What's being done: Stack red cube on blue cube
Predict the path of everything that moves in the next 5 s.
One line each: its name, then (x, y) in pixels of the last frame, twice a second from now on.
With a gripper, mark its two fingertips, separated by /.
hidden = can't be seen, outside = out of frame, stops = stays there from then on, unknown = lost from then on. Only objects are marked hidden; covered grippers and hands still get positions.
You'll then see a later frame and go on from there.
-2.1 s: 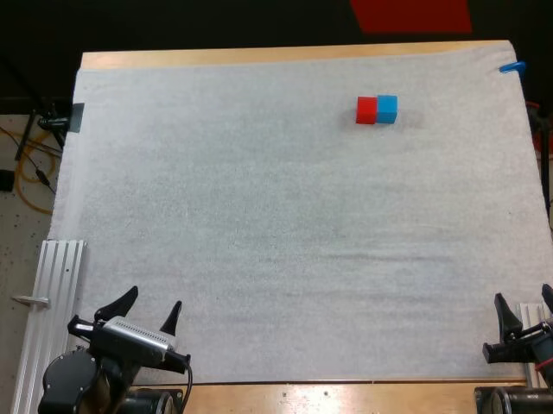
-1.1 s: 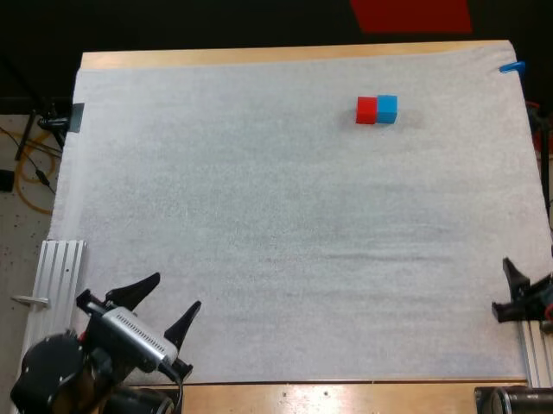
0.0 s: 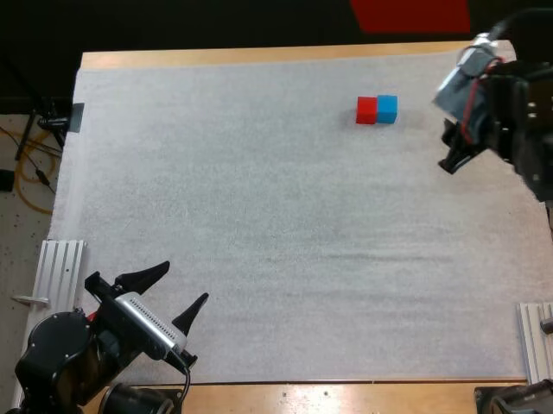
robot's right gripper: (455, 119)/(472, 77) (436, 92)/(451, 48) (395, 92)/(404, 50) (391, 87)/(397, 49) (379, 100)/(381, 65) (370, 110)/(368, 77) (357, 106)/(356, 94) (355, 99)/(355, 98) (363, 87)/(363, 76) (363, 92)/(365, 53) (367, 112)/(369, 76)

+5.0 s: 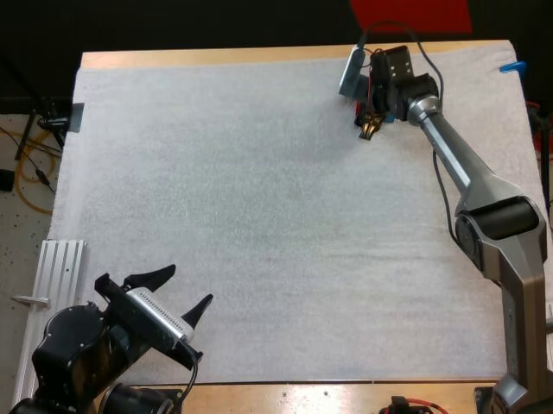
red cube: (365, 104) (362, 96) (359, 87) (379, 83) (390, 85) (386, 95) stops
robot's left gripper: (172, 273)/(207, 297) (172, 270)/(208, 294) (172, 270)/(208, 294) (172, 271)/(208, 294) (172, 271)/(208, 294) (172, 271)/(208, 294) (172, 271)/(208, 294) (172, 271)/(208, 294) (172, 268)/(208, 291) (158, 236)/(197, 254) (116, 199)/(157, 204)
robot's right gripper: (367, 112)/(369, 76) (364, 106)/(366, 81) (361, 92)/(369, 67) (385, 82)/(404, 64) (385, 83)/(409, 75) (383, 98)/(407, 91) (379, 95)/(403, 87) (374, 96)/(402, 86) (382, 60)/(414, 46) (417, 83)/(452, 69) (527, 133)/outside

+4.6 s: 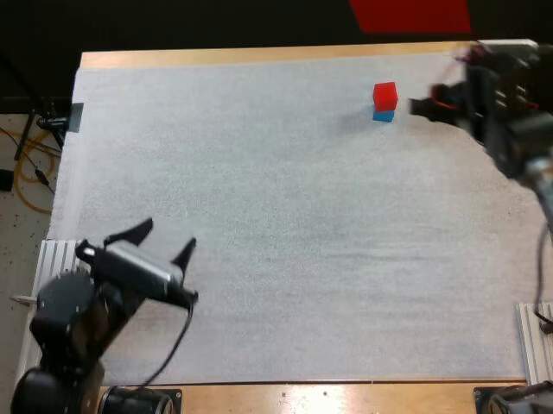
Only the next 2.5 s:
robot's left gripper: (153, 226)/(193, 241) (113, 201)/(156, 206) (119, 253)/(163, 264) (121, 299)/(165, 310) (129, 302)/(171, 311) (132, 291)/(173, 299)
robot's right gripper: (437, 91)/(474, 79) (535, 144)/outside (545, 217)/outside outside (547, 292)/outside (522, 289)/outside

